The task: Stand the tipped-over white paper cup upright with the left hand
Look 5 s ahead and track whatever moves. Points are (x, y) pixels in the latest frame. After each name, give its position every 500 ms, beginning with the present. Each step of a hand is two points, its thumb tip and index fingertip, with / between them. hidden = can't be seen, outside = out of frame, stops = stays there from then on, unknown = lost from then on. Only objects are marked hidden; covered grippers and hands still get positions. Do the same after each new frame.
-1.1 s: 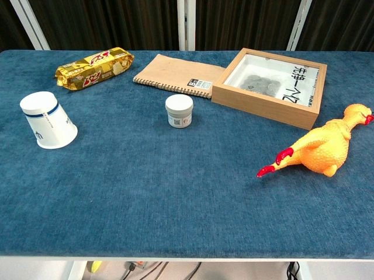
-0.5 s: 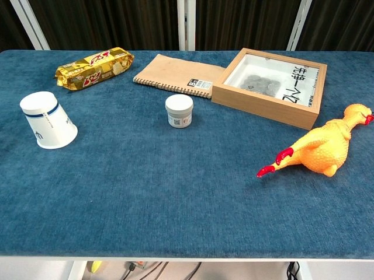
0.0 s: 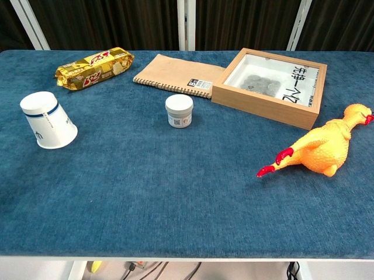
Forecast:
white paper cup: (50, 120) (50, 120) (50, 120) (50, 120) (55, 116) (70, 106) (62, 118) (61, 131) stops
left robot hand: outside (41, 137)/(97, 78) (39, 148)/(95, 107) (38, 139)/(72, 113) (44, 133)/(73, 110) (70, 125)/(87, 96) (64, 133)/(78, 102) (60, 145)/(81, 106) (48, 144)/(77, 89) (38, 149)/(80, 89) (41, 152)/(90, 102)

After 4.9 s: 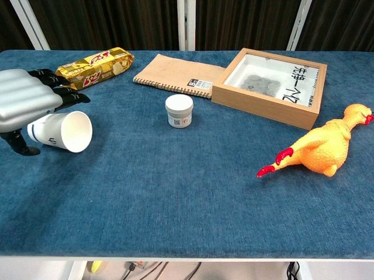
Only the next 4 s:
white paper cup: (61, 131) (61, 131) (62, 130) (68, 118) (69, 80) (47, 93) (54, 106) (56, 109) (56, 109)
left robot hand: (39, 152)/(89, 100) (51, 154)/(97, 110) (56, 152)/(88, 119) (64, 141)/(91, 106) (79, 94)/(79, 54) (57, 103)/(53, 68) (62, 118)/(61, 80) (51, 111)/(50, 56) (36, 96)/(30, 17)

